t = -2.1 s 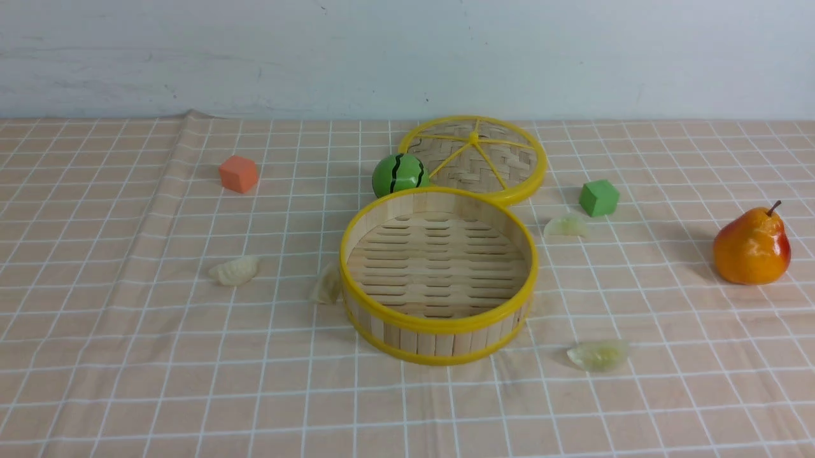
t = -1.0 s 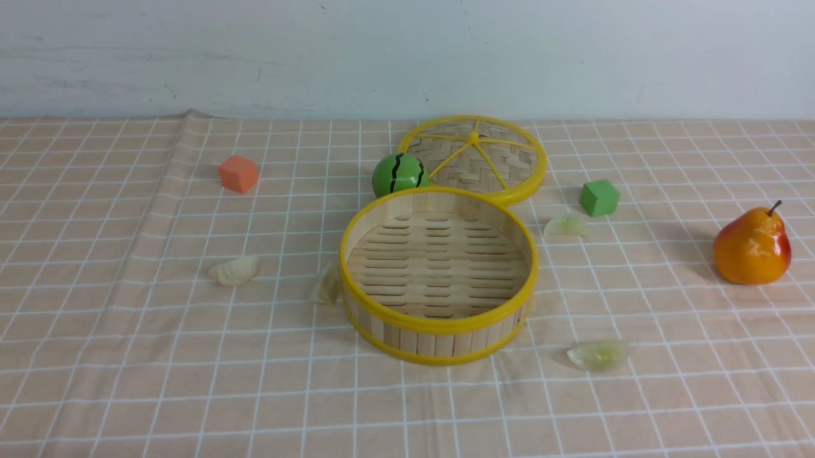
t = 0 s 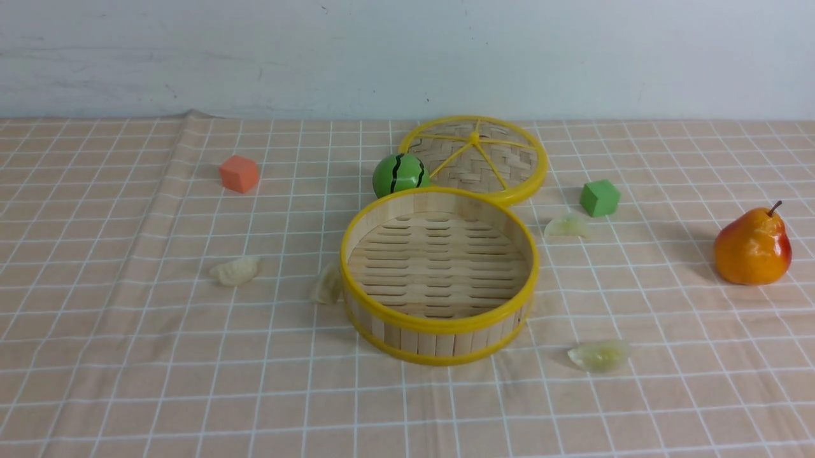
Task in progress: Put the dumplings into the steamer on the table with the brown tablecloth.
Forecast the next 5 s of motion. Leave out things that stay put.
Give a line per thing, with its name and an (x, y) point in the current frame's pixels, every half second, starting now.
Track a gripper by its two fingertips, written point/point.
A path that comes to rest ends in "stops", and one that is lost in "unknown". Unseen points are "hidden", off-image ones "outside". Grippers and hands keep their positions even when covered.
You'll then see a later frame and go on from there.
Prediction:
white dumpling: (329, 286) (329, 286) (329, 286) (328, 287) (327, 290) hidden (409, 248) (407, 243) (406, 240) (406, 240) hidden
white dumpling: (234, 271) (234, 271) (234, 271) (234, 271) (234, 271) (234, 271) (234, 271) (234, 271) (233, 275) (299, 277) (400, 279)
robot's left gripper: outside (160, 232)/(167, 229) (332, 254)/(334, 254) (326, 272)/(363, 270) (335, 280)/(355, 279) (392, 192)/(413, 192) (414, 214)/(452, 220) (220, 170)/(264, 180) (244, 260)/(274, 271) (335, 225)/(353, 227) (412, 281)/(438, 285)

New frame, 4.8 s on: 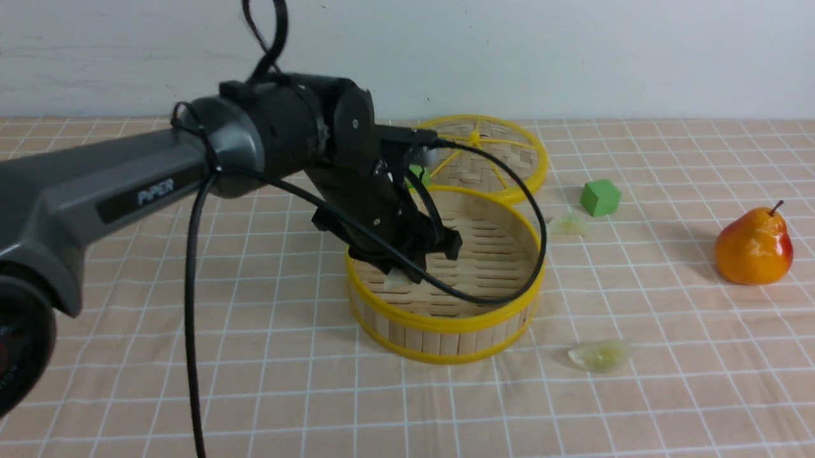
white dumpling: (400, 274) (401, 288) stops
pale green dumpling: (567, 226) (567, 226) (567, 226) (567, 226) (567, 226) (548, 225) (456, 226) (459, 242) (461, 251) stops
pale green dumpling: (599, 355) (599, 355) (599, 355) (599, 355) (599, 355) (599, 355) (599, 355) (599, 355) (599, 356) (580, 332) (489, 284)
robot's left gripper: (423, 260)/(442, 262) (407, 228)/(449, 233) (207, 102)/(207, 102) (39, 447)/(39, 447) (44, 435)/(44, 435) (48, 424)/(48, 424) (51, 422)/(51, 422) (63, 430)/(63, 430) (77, 416)/(77, 416) stops
robot's right gripper: outside outside (658, 298)/(695, 291) (568, 206)/(604, 198) (545, 234)/(572, 225) (550, 204)/(566, 200) (442, 243)/(454, 234) (456, 182)/(487, 160) (598, 339)/(609, 309) (588, 362)/(591, 347) (427, 287)/(432, 269)

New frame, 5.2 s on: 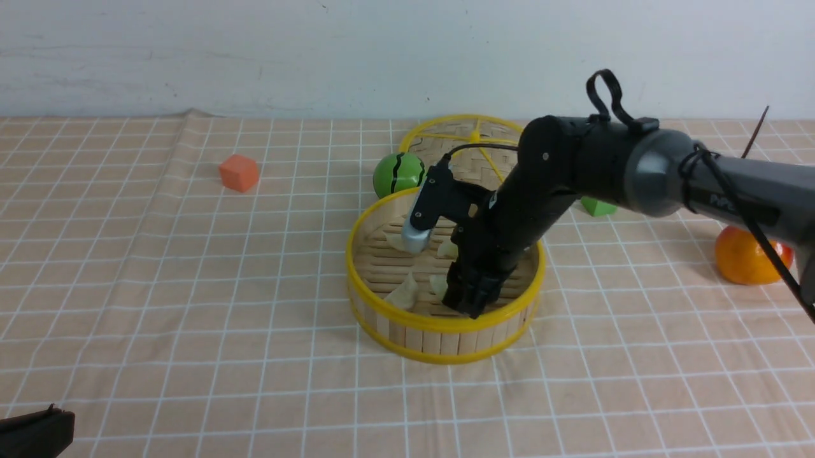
robot's left gripper: (77, 414)/(80, 415) (76, 414)/(80, 415) (75, 413)/(81, 415) (75, 413)/(82, 416) (74, 413)/(82, 416) (73, 413)/(83, 416) (72, 412)/(84, 416) outside outside outside outside
robot's right gripper: (448, 308)/(456, 283) (500, 209)/(532, 178) (734, 161)/(734, 161) outside outside outside outside stops

